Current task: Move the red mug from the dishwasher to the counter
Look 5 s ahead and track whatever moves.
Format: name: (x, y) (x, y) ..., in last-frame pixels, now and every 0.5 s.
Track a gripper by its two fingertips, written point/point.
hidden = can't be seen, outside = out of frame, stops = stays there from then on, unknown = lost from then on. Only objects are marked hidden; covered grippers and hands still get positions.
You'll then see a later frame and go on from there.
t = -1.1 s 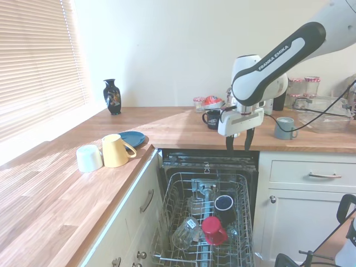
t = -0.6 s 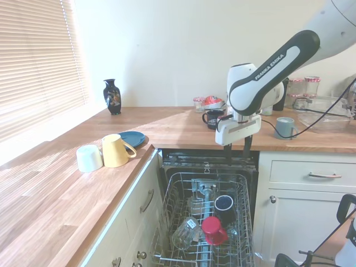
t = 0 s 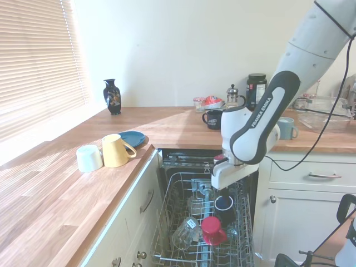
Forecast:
red mug: (214, 231) (214, 231) (214, 231) (214, 231) (214, 231) (213, 232) (212, 232) (209, 231) (208, 224) (206, 187) (204, 155)
robot gripper: (226, 202)/(240, 191) (222, 217)/(232, 204) (219, 230)/(225, 216) (218, 235)/(223, 220) (217, 238)/(221, 223) (216, 243)/(220, 228) (215, 246)/(219, 231) (212, 243)/(215, 230) (212, 233)/(215, 222) (213, 196)/(216, 186) (213, 163)/(216, 154)

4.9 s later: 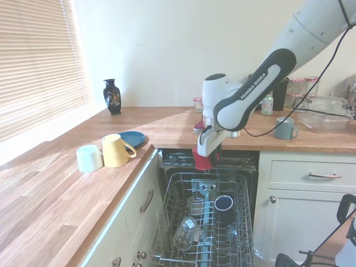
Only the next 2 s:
red mug: (205, 157) (201, 144) (200, 133) (207, 133) (210, 132)
robot gripper: (214, 166)/(217, 157) (209, 152)/(213, 145) (205, 141)/(210, 135) (212, 141)/(217, 135) (215, 141)/(220, 134)

